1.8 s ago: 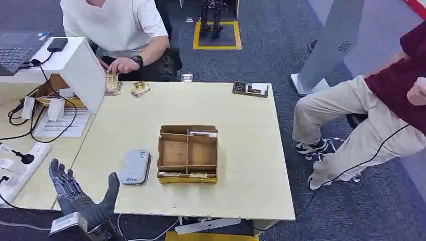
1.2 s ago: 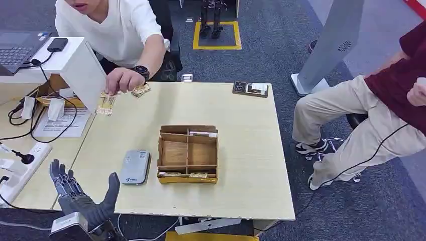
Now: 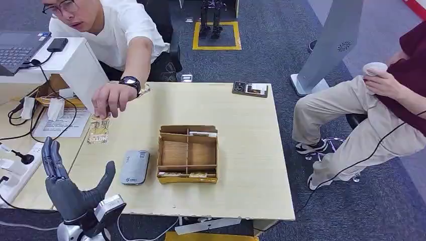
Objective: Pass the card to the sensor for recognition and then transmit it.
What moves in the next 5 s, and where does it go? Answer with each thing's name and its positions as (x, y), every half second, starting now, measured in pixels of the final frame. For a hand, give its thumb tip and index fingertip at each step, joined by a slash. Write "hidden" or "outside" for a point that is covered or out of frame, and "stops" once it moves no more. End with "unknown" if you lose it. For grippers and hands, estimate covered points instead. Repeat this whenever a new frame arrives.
gold patterned card: (99, 129) (107, 135) (115, 141) (110, 142) (101, 143) (99, 144) (97, 145) (95, 149) (94, 156) (95, 163) (100, 169)
white cup: (375, 77) (367, 72) (359, 68) (356, 66) (358, 67) (359, 83) (358, 99) (358, 112) (357, 118) (356, 123) (354, 124)
left robot hand: (111, 162)/(56, 141) (114, 160)/(66, 133) (117, 158)/(76, 125) (113, 150)/(99, 132) (108, 144)/(107, 137) (107, 142)/(108, 138) (101, 146)/(101, 141) (94, 152)/(94, 147) (93, 159)/(93, 154) (93, 166)/(93, 161) (98, 171)/(98, 166)
human hand with wristwatch on the left: (101, 114)/(98, 118) (108, 120)/(105, 123) (116, 125)/(112, 129) (115, 125)/(111, 129) (146, 116)/(142, 122) (167, 105)/(166, 110) (170, 103)/(170, 108) stops
human hand on the right: (373, 71)/(364, 77) (365, 66)/(357, 71) (357, 62)/(350, 65) (354, 60)/(348, 62) (356, 61)/(349, 63) (356, 79)/(349, 83) (358, 95)/(350, 101) (360, 108)/(351, 114) (359, 113)/(349, 119) (358, 118)/(347, 124) (356, 118)/(345, 125)

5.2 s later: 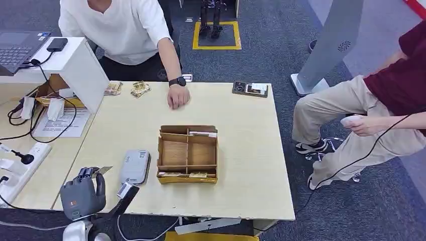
gold patterned card: (100, 172) (105, 178) (106, 178) (118, 172) (128, 168) (128, 166) (130, 167) (131, 168) (135, 169) (140, 167) (140, 167)
gray card reader: (135, 167) (132, 170) (123, 174) (123, 175) (123, 175) (136, 172) (138, 172) stops
white cup: (353, 124) (345, 115) (338, 107) (335, 103) (335, 105) (335, 109) (335, 111) (335, 113) (335, 113) (339, 105) (361, 80)
left robot hand: (99, 174)/(99, 169) (104, 180)/(103, 175) (105, 181)/(104, 175) (118, 174)/(116, 168) (126, 170)/(125, 164) (127, 169)/(126, 162) (128, 170)/(128, 163) (130, 170)/(130, 164) (135, 172)/(136, 165) (141, 172)/(141, 165) (142, 172)/(142, 165)
human hand with wristwatch on the left: (169, 103)/(171, 109) (123, 146)/(127, 158) (123, 148)/(131, 158) (118, 142)/(126, 156) (125, 145)/(127, 150) (123, 147)/(130, 159) (129, 144)/(134, 153) (135, 141)/(138, 147) (141, 131)/(144, 137) (143, 133)/(148, 140) (143, 134)/(148, 141)
human hand on the right: (355, 118)/(345, 126) (346, 111)/(335, 116) (339, 102)/(329, 107) (336, 99)/(326, 103) (336, 101)/(326, 106) (336, 105)/(326, 110) (336, 106)/(326, 111) (336, 108)/(326, 113) (336, 108)/(327, 113) (340, 101)/(330, 105) (359, 75)/(351, 78)

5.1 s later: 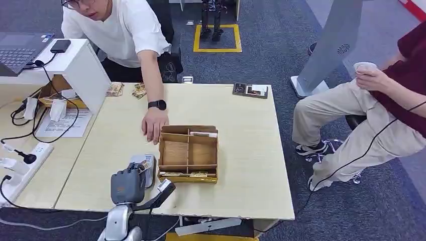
gold patterned card: (140, 167) (110, 147) (87, 143) (78, 131) (100, 111) (134, 94) (138, 91) (137, 87) (138, 80) (136, 79) (131, 89)
white cup: (366, 74) (369, 64) (360, 57) (354, 56) (354, 56) (369, 61) (400, 68) (411, 71) (404, 70) (401, 70) (400, 71)
left robot hand: (142, 172)/(142, 165) (108, 151)/(103, 146) (86, 147)/(78, 143) (79, 137)/(64, 136) (104, 127)/(73, 116) (118, 129)/(63, 115) (125, 140)/(70, 121) (140, 162)/(86, 132) (160, 177)/(122, 145) (165, 182)/(152, 154) (158, 180)/(156, 150)
human hand with wristwatch on the left: (143, 134)/(148, 141) (142, 132)/(147, 140) (116, 113)/(119, 124) (86, 105)/(87, 119) (107, 101)/(104, 112) (138, 93)/(138, 99) (136, 88)/(137, 93) (132, 84)/(133, 89) (135, 75)/(136, 84) (133, 76)/(136, 87) (125, 91)/(129, 98)
human hand on the right: (363, 69)/(356, 72) (368, 59)/(360, 61) (370, 50)/(355, 52) (363, 49)/(343, 53) (363, 48)/(343, 53) (380, 53)/(359, 57) (409, 63)/(390, 65) (414, 66)/(400, 70) (406, 63)/(394, 67) (403, 62)/(390, 65) (400, 61)/(388, 65)

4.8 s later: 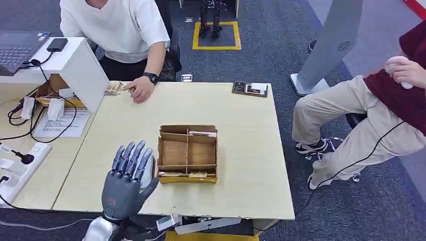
white cup: (400, 71) (400, 71) (400, 72) (400, 73) (397, 74) (389, 78) (380, 81) stops
left robot hand: (157, 178)/(150, 149) (160, 182)/(164, 151) (159, 183)/(165, 151) (157, 185)/(166, 152) (158, 187)/(167, 154) (160, 187)/(169, 153) (161, 188)/(170, 154) (162, 192)/(171, 156) stops
human hand with wristwatch on the left: (125, 88)/(132, 96) (124, 95)/(125, 101) stops
human hand on the right: (401, 61)/(388, 65) (400, 61)/(387, 65) (400, 62)/(387, 66) (401, 63)/(387, 68) (398, 64)/(385, 69) (388, 68)/(376, 73) (379, 73)/(367, 77) stops

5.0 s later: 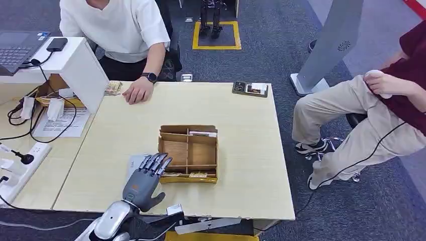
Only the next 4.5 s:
gold patterned card: (170, 175) (170, 175) (171, 177) (171, 179) (171, 180) (169, 181) (168, 178) (166, 173) (150, 157) (134, 143)
white cup: (378, 83) (374, 85) (372, 86) (372, 83) (374, 78) (376, 75) (376, 74) (373, 69) (365, 67) (358, 68)
left robot hand: (164, 194)/(171, 158) (165, 189)/(170, 163) (166, 185)/(169, 169) (167, 182)/(170, 174) (167, 182)/(169, 175) (165, 184)/(171, 176) (162, 181)/(169, 172) (158, 176)/(165, 166) (144, 162)/(148, 151) (130, 149)/(132, 139)
human hand with wristwatch on the left: (122, 94)/(126, 101) (122, 94)/(126, 101) (122, 94)/(126, 101) (122, 94)/(126, 101) (122, 94)/(126, 101) (123, 94)/(126, 101) (122, 92)/(126, 100) (136, 94)/(137, 106) (147, 106)/(143, 122) (144, 123)/(137, 132)
human hand on the right: (377, 74)/(365, 79) (373, 76)/(361, 80) (371, 77)/(359, 81) (371, 75)/(360, 79) (373, 70)/(363, 75) (375, 68)/(365, 73) (376, 67)/(366, 72) (373, 64)/(363, 68) (368, 60)/(355, 66) (364, 58)/(348, 67)

